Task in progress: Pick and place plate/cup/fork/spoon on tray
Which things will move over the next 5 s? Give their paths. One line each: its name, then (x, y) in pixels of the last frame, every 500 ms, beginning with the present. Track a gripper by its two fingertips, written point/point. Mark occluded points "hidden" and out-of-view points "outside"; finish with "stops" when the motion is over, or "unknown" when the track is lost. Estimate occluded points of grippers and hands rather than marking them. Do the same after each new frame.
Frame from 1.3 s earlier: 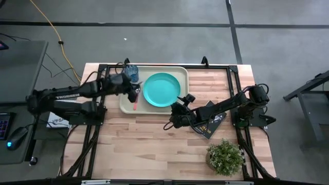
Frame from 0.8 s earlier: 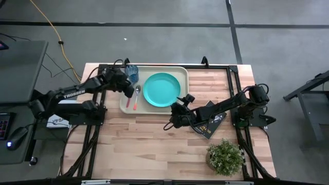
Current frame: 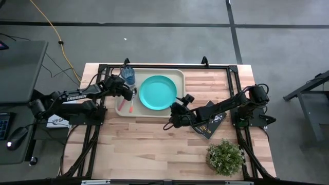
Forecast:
robot's left gripper: (129, 91)/(129, 91) (127, 89)/(128, 90) (127, 82)/(129, 83) (131, 94)/(131, 94) (130, 92)/(130, 92) (129, 89)/(129, 89) (131, 90)/(131, 90) (134, 88)/(134, 88) (130, 87)/(130, 87) (128, 91)/(128, 91) (129, 92)/(129, 92)
robot's right gripper: (171, 106)/(176, 98) (171, 106)/(176, 98) (170, 106)/(176, 98) (170, 107)/(175, 99) (169, 107)/(175, 99) (169, 107)/(174, 99) (169, 107)/(174, 100) (183, 102)/(189, 95) (199, 100)/(203, 96) (198, 95)/(198, 95) (204, 98)/(204, 98)

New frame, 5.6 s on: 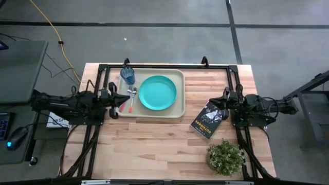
robot's left gripper: (130, 97)/(130, 97) (129, 103)/(129, 103) stops
robot's right gripper: (209, 100)/(209, 100) (209, 101)/(209, 101) (207, 106)/(207, 106) stops

